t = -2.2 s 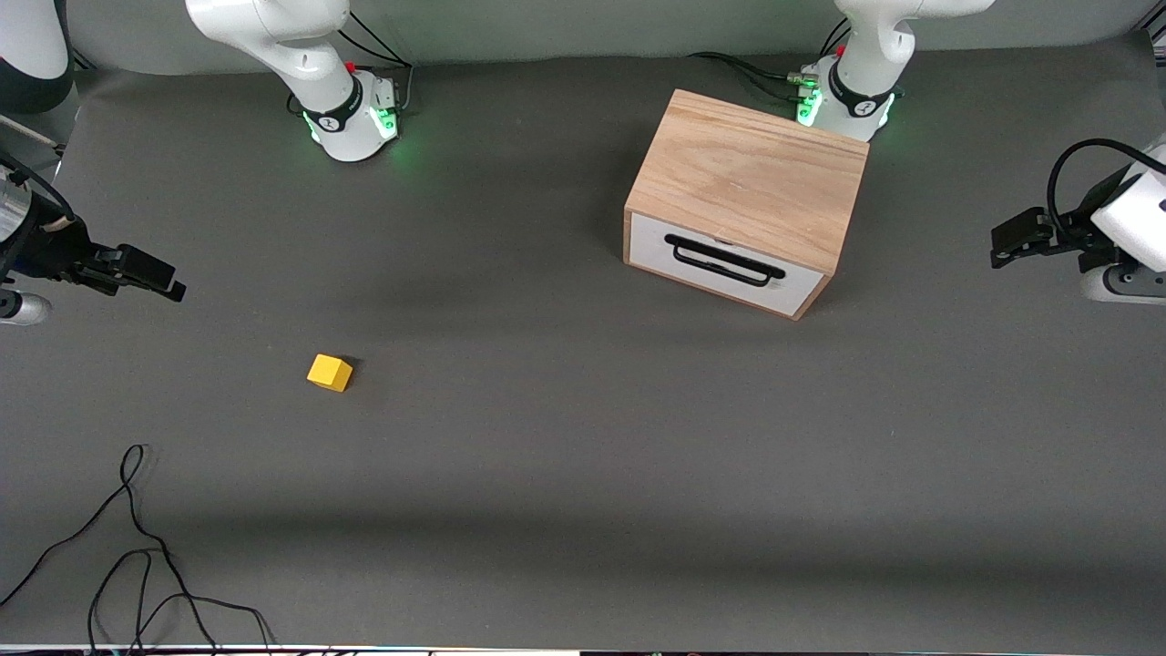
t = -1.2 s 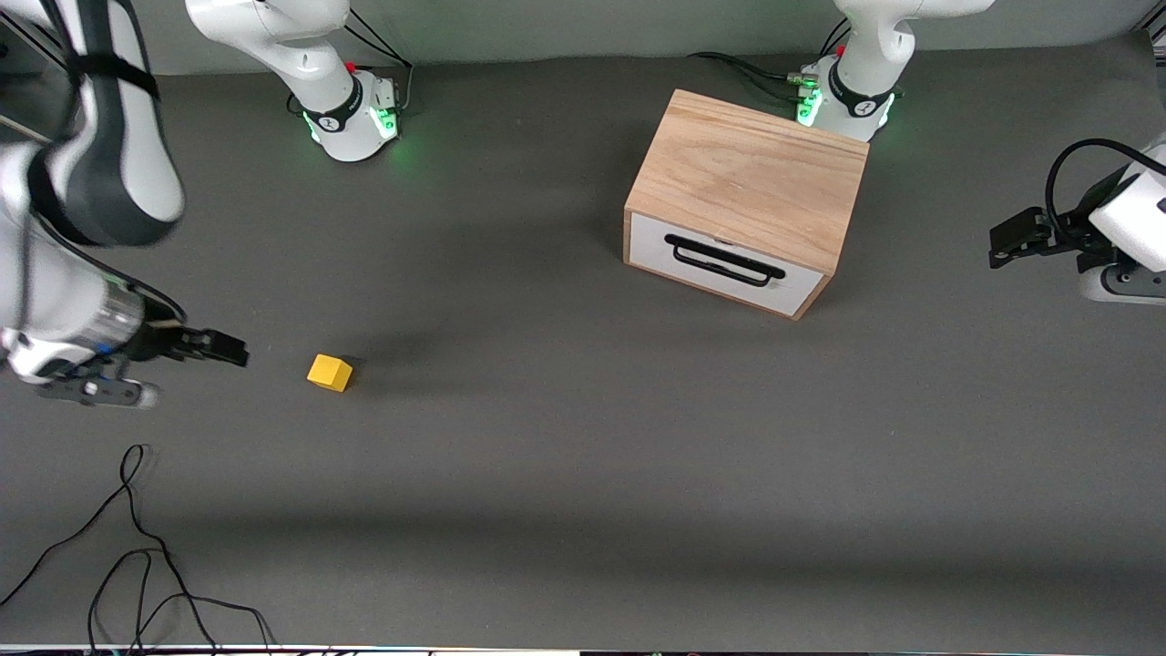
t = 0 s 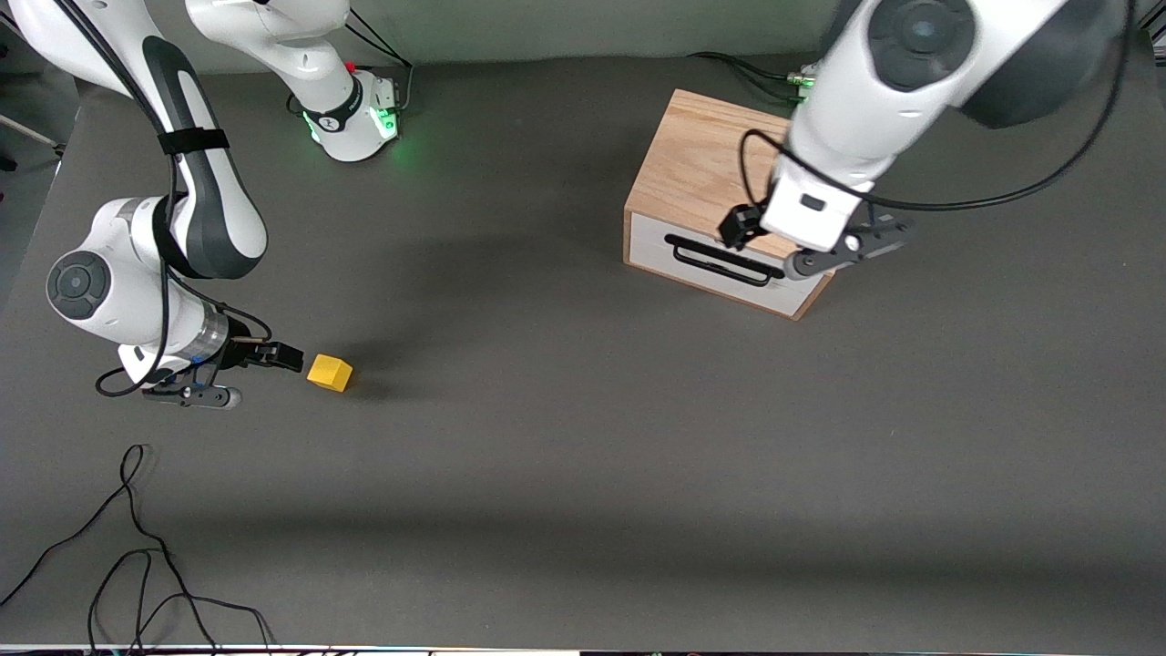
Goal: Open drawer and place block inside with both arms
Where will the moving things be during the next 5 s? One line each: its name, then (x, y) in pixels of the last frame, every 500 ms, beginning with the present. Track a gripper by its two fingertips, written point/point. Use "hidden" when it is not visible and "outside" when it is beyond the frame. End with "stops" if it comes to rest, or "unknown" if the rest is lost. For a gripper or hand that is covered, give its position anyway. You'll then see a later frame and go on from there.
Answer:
white-fronted wooden drawer: (743, 220) (743, 220) (743, 220) (743, 220) (743, 220) (743, 220) (743, 220) (743, 221) (742, 223) (739, 230) (731, 245)
robot's left gripper: (737, 245)/(801, 220) (715, 264)/(738, 204) (725, 255)/(741, 193) (707, 286)/(725, 230) (700, 304)/(720, 252) (703, 308)/(723, 258) (703, 313)/(723, 265) (704, 313)/(723, 266) (701, 318)/(720, 271) (697, 332)/(716, 284) (687, 350)/(708, 303)
robot's right gripper: (248, 362)/(298, 367) (259, 367)/(308, 371) (258, 367)/(307, 371) (257, 367)/(306, 372) (265, 368)/(314, 371) (265, 367)/(314, 371) (284, 369)/(332, 372) (300, 373)/(345, 376) (303, 373)/(346, 376) (313, 375)/(339, 377) (304, 385)/(331, 386)

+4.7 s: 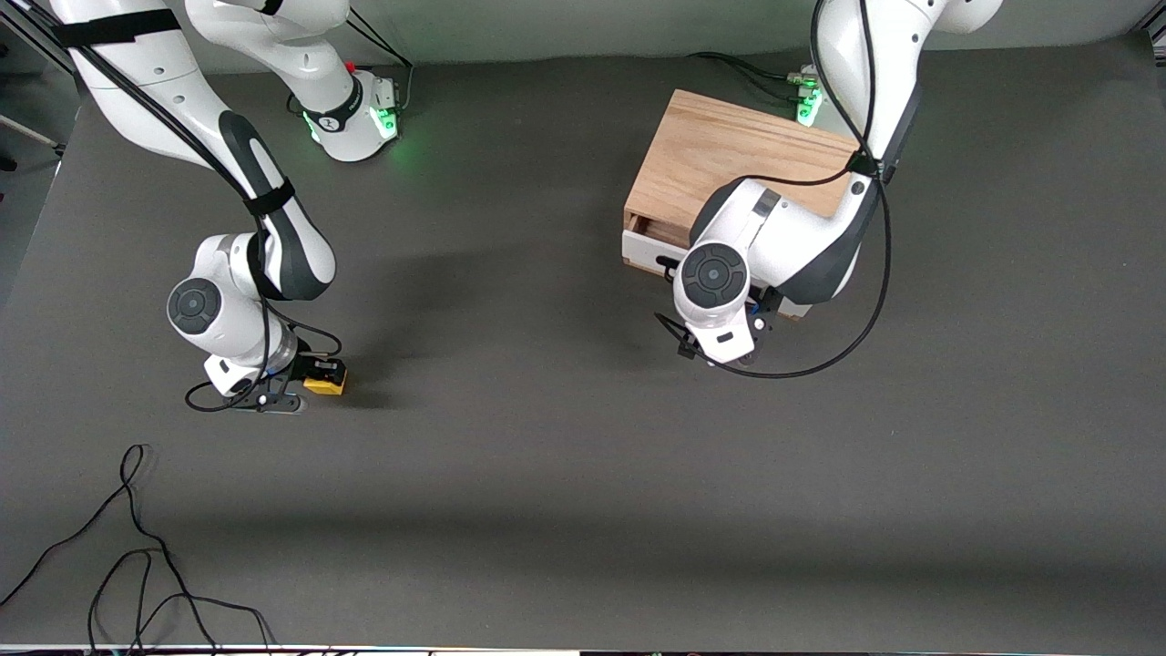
yellow block: (324, 377) (302, 386) (277, 393) (258, 380) (270, 371) (282, 367) (295, 364) (406, 333) (563, 306) (662, 302) (676, 301)
white-fronted wooden drawer: (736, 235) (727, 253) (721, 266) (719, 275) (712, 288) stops
robot's left gripper: (693, 339)/(713, 292) (682, 360)/(703, 313) (679, 374)/(700, 326) (672, 386)/(694, 338) (661, 404)/(682, 356) (658, 409)/(679, 361) (669, 413)/(693, 362) (751, 375)/(785, 319) (907, 323)/(960, 276) (989, 270)/(1060, 249) (996, 257)/(1077, 257)
robot's right gripper: (311, 379)/(337, 381) (290, 388)/(318, 390) (261, 396)/(292, 398) (242, 387)/(276, 388) (248, 375)/(283, 377) (264, 371)/(299, 373) (272, 370)/(306, 372) (374, 335)/(408, 342) (545, 301)/(580, 306) (652, 306)/(685, 308) (662, 298)/(694, 303)

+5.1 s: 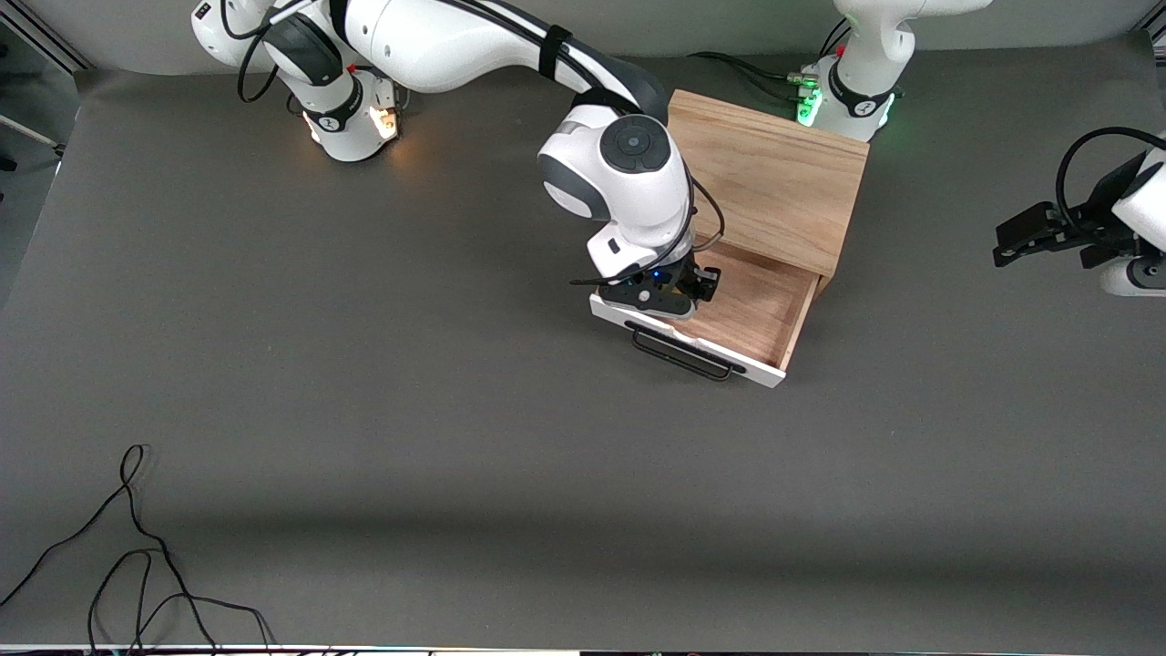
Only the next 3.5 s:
robot's right gripper: (662, 298)/(693, 304) (663, 293)/(693, 301) (658, 282)/(701, 295) (652, 269)/(705, 285) (537, 284)/(602, 300) (298, 340)/(364, 352) (173, 321)/(231, 332) (173, 297)/(235, 302)

